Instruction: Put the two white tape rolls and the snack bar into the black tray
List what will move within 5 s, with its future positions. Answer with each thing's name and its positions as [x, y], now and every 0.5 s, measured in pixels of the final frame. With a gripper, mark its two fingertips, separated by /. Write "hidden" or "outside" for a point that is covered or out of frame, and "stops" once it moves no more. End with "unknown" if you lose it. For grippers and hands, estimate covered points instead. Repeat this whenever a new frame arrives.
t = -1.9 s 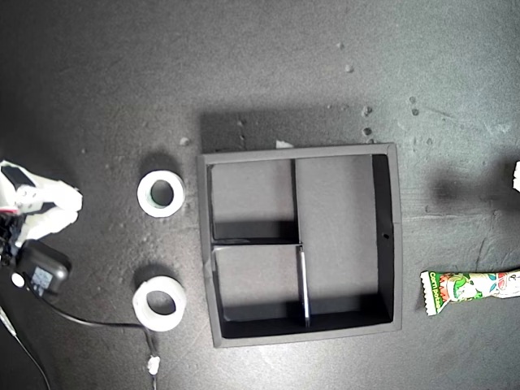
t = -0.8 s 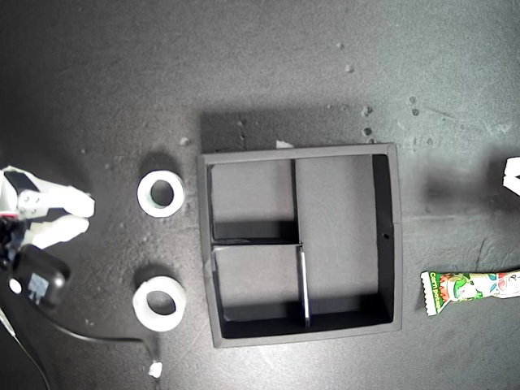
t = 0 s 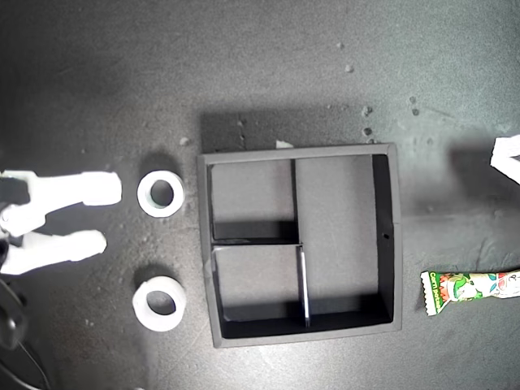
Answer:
white tape roll with green core: [161, 193] [161, 193] [161, 193] [157, 191] [150, 201] [136, 191] [145, 196] [235, 259] [275, 307] [273, 321] [279, 286]
green snack bar: [499, 287] [499, 287] [499, 287] [499, 287] [499, 287] [499, 287] [499, 287] [499, 283] [500, 269] [506, 198] [509, 171]
left gripper: [120, 188]/[106, 241] [155, 197]/[125, 246] [170, 194]/[135, 233] [165, 193]/[136, 223] [155, 201]/[139, 216] [139, 193]/[131, 212] [143, 197]/[143, 223] [239, 264]/[233, 284] [279, 309]/[268, 326] [280, 314]/[246, 320] [299, 239]/[266, 274]
right gripper: [494, 148]/[492, 162] outside outside outside [518, 184]/[497, 233] [483, 234]/[486, 298] [490, 269]/[493, 337] [484, 255]/[487, 304] [483, 253]/[485, 284] [473, 172]/[458, 188] [468, 133]/[451, 142]

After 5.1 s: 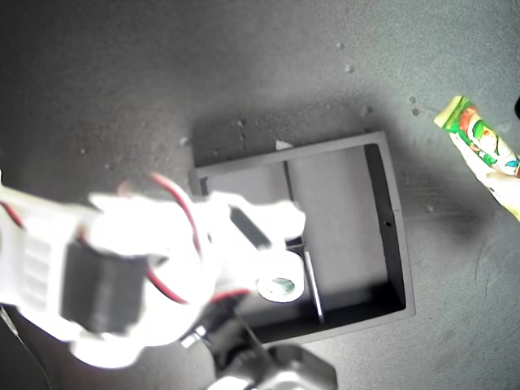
white tape roll with green core: [280, 277] [285, 275] [285, 275] [285, 275] [285, 275] [287, 275] [293, 274] [298, 271] [303, 269] [297, 269] [283, 270]
white tape roll: hidden [159, 303] [165, 309] [171, 316] [175, 319] [174, 318] [186, 300] [216, 258] [246, 217] [253, 205] [247, 213]
green snack bar: [509, 168] [514, 138] [485, 153] [456, 167] [419, 199] [395, 203] [387, 193] [383, 192] [379, 190] [365, 193] [345, 200]
black divided tray: [302, 242] [302, 242] [302, 242] [302, 242] [302, 242] [305, 242] [311, 241] [315, 240] [319, 239] [312, 239] [298, 239]
left gripper: [304, 220]/[272, 262] [89, 225]/[72, 280] [123, 262]/[102, 307] [158, 298]/[131, 335] [184, 327]/[156, 359] [175, 316]/[174, 351] [187, 298]/[186, 321] [221, 262]/[215, 282] [255, 226]/[245, 243] [255, 201]/[242, 221] [232, 185]/[217, 211]
right gripper: [467, 128]/[451, 136] [481, 104]/[466, 112] [453, 132]/[453, 146] [425, 159]/[440, 179] [384, 204]/[409, 223] [362, 210]/[378, 235] [372, 188]/[386, 213] [408, 159]/[416, 184] [443, 130]/[446, 154] [474, 142]/[474, 164] [502, 180]/[499, 200]

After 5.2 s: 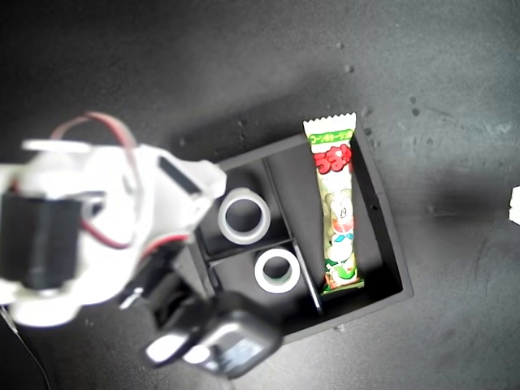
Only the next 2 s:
left gripper: [223, 178]/[207, 206] [102, 209]/[94, 228] [82, 201]/[78, 215] stops
right gripper: [513, 196]/[509, 214] [494, 169]/[491, 185] [505, 159]/[501, 173] [510, 161]/[506, 174] [515, 164]/[512, 175]

